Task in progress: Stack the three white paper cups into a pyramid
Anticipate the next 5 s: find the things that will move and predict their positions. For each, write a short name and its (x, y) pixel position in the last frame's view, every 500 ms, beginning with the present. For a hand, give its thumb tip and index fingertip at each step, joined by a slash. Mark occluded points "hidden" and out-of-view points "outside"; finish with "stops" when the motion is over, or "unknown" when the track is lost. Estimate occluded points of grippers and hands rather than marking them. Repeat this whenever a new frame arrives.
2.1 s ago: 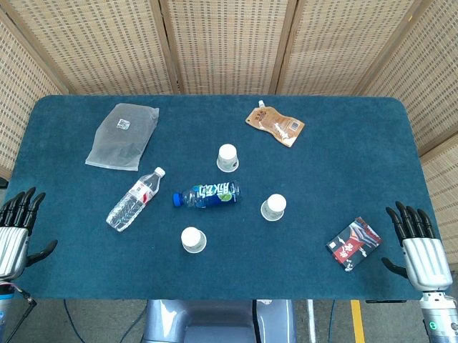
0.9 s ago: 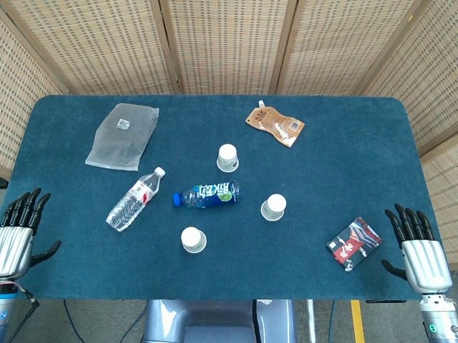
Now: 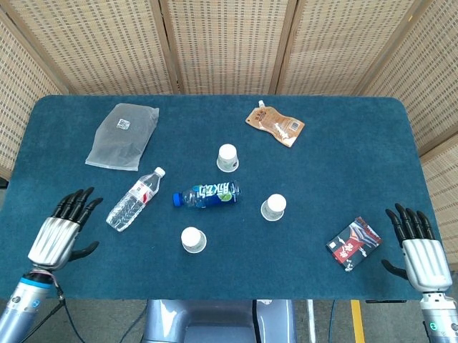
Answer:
white paper cup: (192, 239) (192, 239) (192, 239) (193, 240) (198, 240) (216, 234) (238, 223) (250, 212) (253, 208) stops
left robot hand: (98, 243)/(102, 199) (139, 244)/(154, 210) (166, 245)/(183, 215) (183, 247)/(199, 219) (190, 247)/(204, 223) (208, 242)/(222, 217) (231, 230)/(244, 205) (244, 218)/(255, 192) (246, 216)/(258, 189) (248, 219)/(267, 182) (211, 211)/(226, 166)
right robot hand: (382, 261)/(386, 209) (383, 260)/(388, 209) (385, 259)/(390, 209) (386, 259)/(392, 208) (387, 259)/(393, 208) (386, 259)/(392, 207) (386, 258)/(393, 207) (386, 257)/(394, 206) (388, 257)/(397, 206) (390, 257)/(400, 205) (388, 258)/(396, 206)

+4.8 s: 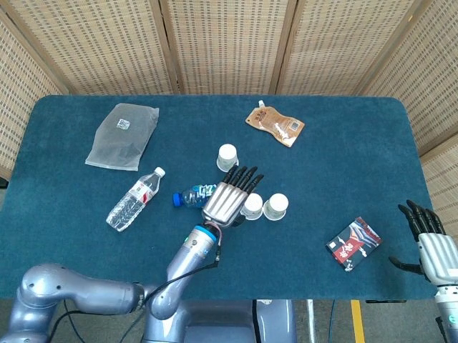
left robot hand: (245, 218)/(263, 176) (163, 209)/(174, 162) (88, 237)/(91, 191) (75, 246)/(74, 202) (72, 242)/(70, 198) (72, 239)/(69, 195) (70, 236)/(68, 193) (71, 236)/(68, 192) (74, 237)/(72, 194) stops
right robot hand: (389, 258)/(399, 205) (386, 259)/(393, 207) (379, 260)/(384, 209) (343, 242)/(340, 193) (274, 212)/(260, 170) (240, 187)/(225, 148) (235, 173)/(222, 137) (230, 171)/(217, 138) (233, 169)/(222, 139) (230, 171)/(221, 149) (229, 164)/(220, 141)

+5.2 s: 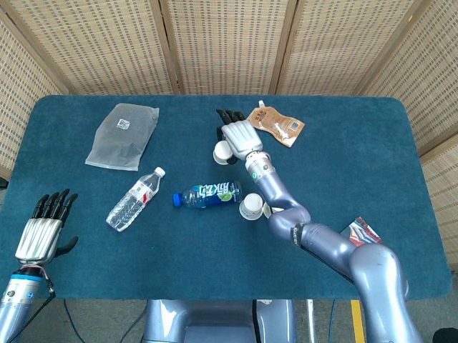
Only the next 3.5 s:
white paper cup: (224, 152) (252, 163) (274, 180) (271, 197) stops
left robot hand: (77, 237)/(77, 194) (76, 239)/(73, 194) (78, 241)/(76, 197) (78, 243)/(76, 199) (78, 243)/(76, 199) (79, 243)/(77, 199) (77, 243)/(74, 199) (74, 248)/(71, 204)
right robot hand: (228, 161)/(220, 138) (256, 174)/(249, 148) (278, 191)/(273, 165) (274, 207)/(269, 182) (273, 210)/(267, 185) (272, 209)/(263, 175) (290, 206)/(279, 161) (329, 222)/(326, 171)

